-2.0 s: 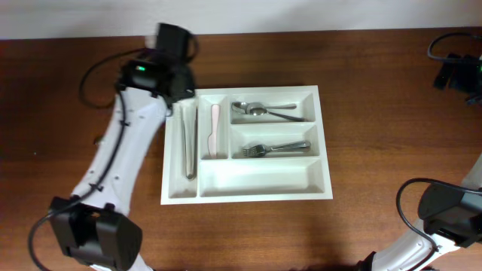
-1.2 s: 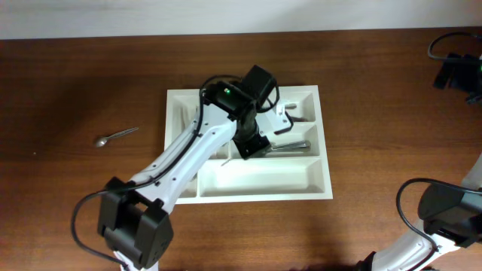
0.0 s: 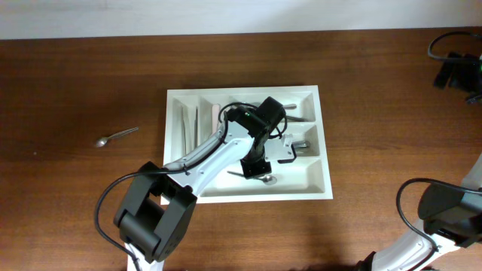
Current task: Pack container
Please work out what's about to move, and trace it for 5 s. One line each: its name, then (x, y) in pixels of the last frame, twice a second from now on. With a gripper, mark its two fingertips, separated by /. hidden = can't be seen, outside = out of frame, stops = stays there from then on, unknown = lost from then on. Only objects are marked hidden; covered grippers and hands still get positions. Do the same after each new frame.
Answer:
small metal teaspoon: (115, 137) (115, 137) (115, 137) (115, 137) (115, 137) (115, 137) (115, 137) (115, 137) (116, 130) (118, 124) (118, 120)
robot's left gripper: (256, 165)/(259, 174) (196, 86)/(210, 92) (106, 123)/(115, 104) (109, 152)/(112, 132) (109, 155)/(111, 136) (112, 158)/(112, 139) (99, 142)/(99, 119) (112, 153)/(112, 132) (113, 150)/(113, 139) (114, 147)/(114, 147) (138, 72)/(138, 72)

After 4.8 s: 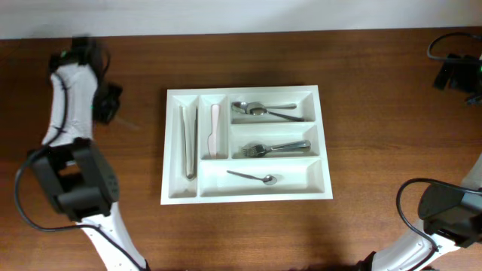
small metal teaspoon: (118, 120) hidden (250, 154) (248, 168) (245, 173) stops
robot's left gripper: (112, 115)/(112, 115) (212, 80)/(212, 80) (263, 137)/(263, 137) (251, 169)/(251, 169) (244, 158)/(254, 176) (166, 71)/(196, 84) (144, 82)/(176, 90) (122, 115)/(156, 118) (106, 117)/(148, 116) (89, 153)/(136, 146) (83, 195)/(129, 184)
robot's right gripper: (435, 82)/(477, 99) (435, 81)/(477, 97) (435, 81)/(477, 97) (435, 81)/(477, 97) (434, 78)/(475, 95) (404, 74)/(449, 84) (365, 85)/(409, 87) (374, 123)/(419, 127) (374, 112)/(418, 112) (371, 154)/(417, 151) (363, 174)/(407, 172)

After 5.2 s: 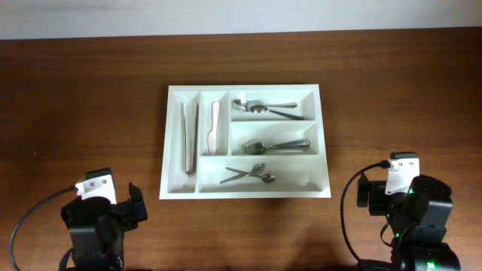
robot's left gripper: (83, 197)/(130, 186) (83, 198)/(130, 186) (84, 198)/(130, 187) (84, 198)/(130, 187) (84, 198)/(130, 187) (89, 194)/(137, 186) (120, 174)/(162, 173) stops
robot's right gripper: (363, 174)/(407, 172) (359, 180)/(405, 176) (340, 166)/(386, 154) (341, 170)/(382, 166) stops

